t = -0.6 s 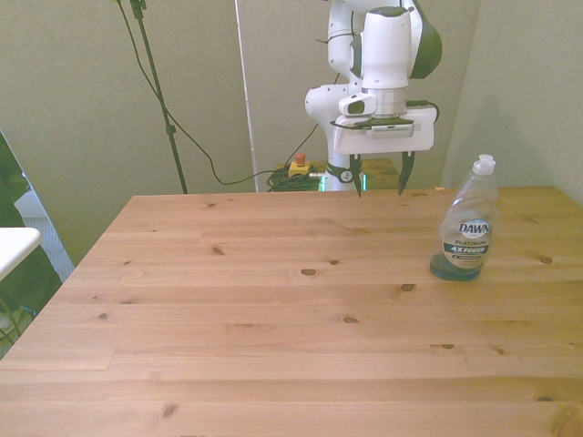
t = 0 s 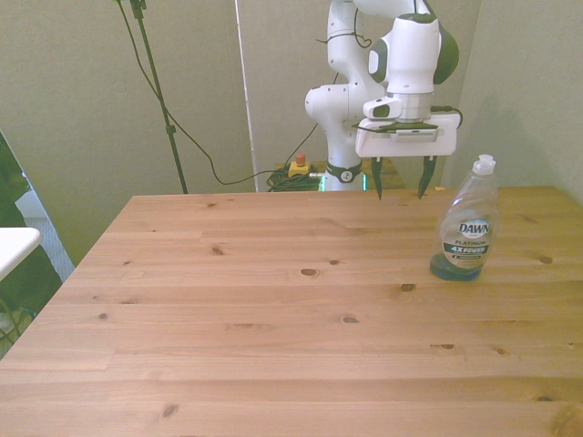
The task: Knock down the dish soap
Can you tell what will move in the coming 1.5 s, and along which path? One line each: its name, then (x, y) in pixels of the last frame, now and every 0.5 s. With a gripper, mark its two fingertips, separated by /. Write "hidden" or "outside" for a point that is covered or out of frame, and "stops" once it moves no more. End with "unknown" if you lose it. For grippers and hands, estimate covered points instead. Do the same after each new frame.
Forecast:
clear Dawn dish soap bottle: (466, 226) (466, 226) (466, 226) (473, 254)
robot gripper: (380, 199)/(419, 198) (421, 201)/(448, 200) (450, 205)/(460, 205) (463, 225)/(467, 225)

